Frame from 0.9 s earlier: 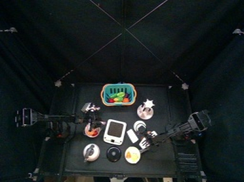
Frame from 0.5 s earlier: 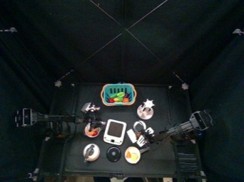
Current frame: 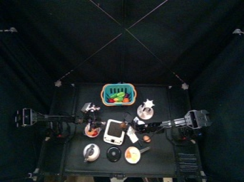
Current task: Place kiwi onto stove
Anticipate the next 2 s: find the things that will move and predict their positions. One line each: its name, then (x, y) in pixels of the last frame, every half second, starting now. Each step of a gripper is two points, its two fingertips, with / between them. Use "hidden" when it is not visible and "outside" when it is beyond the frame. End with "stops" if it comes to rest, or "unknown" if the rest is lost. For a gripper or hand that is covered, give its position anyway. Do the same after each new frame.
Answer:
brown kiwi: (123, 125) (118, 126) (116, 128) stops
brown egg: (147, 139) (143, 144) stops
robot's right gripper: (123, 132)/(126, 125) (116, 129)/(121, 124) (112, 131)/(118, 128) stops

